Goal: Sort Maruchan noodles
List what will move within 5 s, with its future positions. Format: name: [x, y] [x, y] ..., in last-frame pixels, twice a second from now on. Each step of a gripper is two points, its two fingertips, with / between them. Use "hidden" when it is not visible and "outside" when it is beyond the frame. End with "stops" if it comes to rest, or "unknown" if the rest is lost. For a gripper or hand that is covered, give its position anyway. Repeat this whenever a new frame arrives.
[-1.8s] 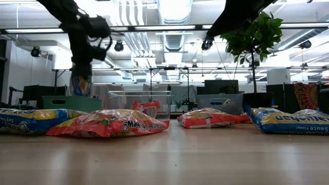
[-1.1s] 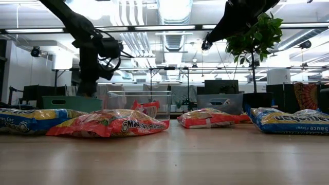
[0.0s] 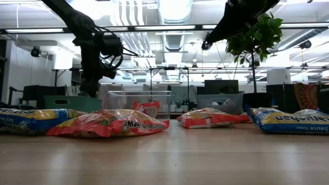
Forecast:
robot's left gripper: [94, 92]/[93, 97] [93, 82]/[93, 88] [109, 74]/[110, 73] [117, 64]/[113, 60] [106, 91]/[101, 92] [97, 100]/[95, 101] [94, 108]/[93, 109] [89, 112]/[88, 113] [90, 112]/[90, 113] [93, 117]/[92, 119] [94, 117]/[94, 119]
robot's right gripper: [207, 42]/[207, 42] [207, 42]/[207, 42] [204, 42]/[204, 42] [199, 41]/[199, 41] [191, 32]/[191, 32] [185, 59]/[185, 59] [161, 69]/[165, 72] [139, 86]/[154, 93] [133, 99]/[151, 106] [127, 107]/[146, 113] [104, 101]/[120, 114]

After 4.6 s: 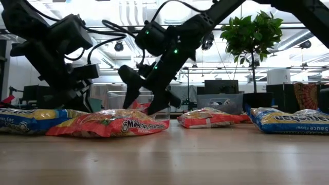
pink ramen packet: hidden hidden [122, 109] [138, 90] [171, 63] [211, 71] [212, 94] [209, 102] [207, 103] [207, 101] [210, 102]
robot's left gripper: [93, 118]/[93, 119] [94, 117]/[94, 119] [95, 117]/[94, 118] [98, 91]/[98, 92] [103, 38]/[103, 37] [103, 27]/[103, 26] [104, 30]/[104, 29] [105, 34]/[105, 33] stops
robot's right gripper: [124, 109]/[142, 116] [104, 101]/[119, 113] [108, 104]/[110, 106] [120, 83]/[120, 83] [174, 50]/[175, 50] [210, 61]/[210, 61] [205, 88]/[205, 87] [204, 99]/[204, 99] [200, 98]/[201, 98] [197, 94]/[203, 92] [207, 83]/[207, 82]

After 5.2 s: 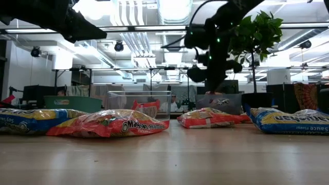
orange chicken ramen packet: [208, 118] [208, 118] [208, 118] [208, 118] [208, 118] [207, 119] [201, 119] [192, 119] [183, 119] [181, 119] [180, 118]
robot's left gripper: [106, 36]/[106, 35] [106, 37]/[106, 36] [116, 45]/[116, 44] [131, 52]/[132, 50] [143, 66]/[143, 65] [153, 70]/[154, 69] [149, 82]/[150, 81] [145, 109]/[145, 109] [149, 122]/[149, 123] stops
robot's right gripper: [210, 91]/[210, 91] [208, 88]/[208, 88] [202, 73]/[202, 73] [245, 106]/[245, 106] [235, 107]/[240, 108] [208, 106]/[222, 112] [176, 98]/[190, 113] [183, 98]/[197, 113] [183, 101]/[198, 114] [183, 103]/[197, 117] [170, 109]/[183, 126]

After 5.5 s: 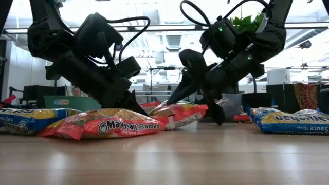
orange chicken ramen packet: [176, 116] [169, 104] [163, 93] [157, 81] [155, 84] [154, 88] [152, 91] [156, 101] [155, 103] stops
robot's left gripper: [148, 123]/[149, 123] [146, 118]/[147, 118] [136, 66]/[136, 66] [125, 23]/[124, 22] [110, 35]/[110, 34] [104, 36]/[104, 36] [104, 38]/[104, 38] stops
robot's right gripper: [168, 105]/[176, 119] [170, 105]/[172, 109] [165, 88]/[166, 90] [155, 71]/[156, 73] [148, 54]/[150, 55] [152, 58]/[153, 59] [151, 86]/[151, 85] [157, 94]/[157, 93] [156, 94]/[156, 92] [156, 93]/[156, 90] [154, 91]/[155, 88]

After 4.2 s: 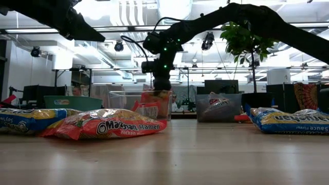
blue soy sauce ramen packet: [34, 121] [34, 121] [34, 121] [34, 121] [34, 121] [34, 121] [34, 121] [34, 121] [34, 121] [33, 121] [40, 109]
robot's left gripper: [104, 40]/[104, 39] [104, 40]/[104, 39] [104, 40]/[104, 39] [104, 40]/[104, 40] [103, 41]/[103, 40] [104, 40]/[103, 39] [103, 39]/[103, 38] [101, 53]/[101, 52] [86, 81]/[85, 78] [87, 107]/[81, 106] [81, 128]/[73, 130]
robot's right gripper: [155, 94]/[155, 91] [156, 93]/[156, 89] [156, 90]/[157, 87] [153, 82]/[155, 79] [147, 67]/[149, 67] [134, 53]/[136, 55] [134, 70]/[133, 71] [144, 61]/[143, 61] [170, 35]/[169, 36] [180, 45]/[179, 46] [181, 47]/[180, 48]

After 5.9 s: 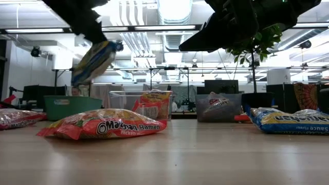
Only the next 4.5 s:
blue soy sauce ramen packet: [94, 63] [93, 71] [94, 86] [94, 93] [91, 95] [88, 97] stops
robot's left gripper: [111, 49]/[111, 49] [99, 55]/[99, 55] [105, 78]/[106, 78] [106, 88]/[107, 88] [102, 73]/[104, 72] [96, 83]/[99, 83] [94, 99]/[96, 99] [103, 81]/[104, 81] [112, 57]/[112, 55] [114, 36]/[113, 33]
robot's right gripper: [180, 47]/[180, 48] [180, 46]/[179, 47] [180, 46]/[179, 47] [180, 49]/[179, 49] [180, 49]/[179, 50] [180, 50]/[179, 50] [180, 50]/[180, 51] [178, 48]/[177, 48] [182, 47]/[182, 49] [243, 63]/[242, 67]

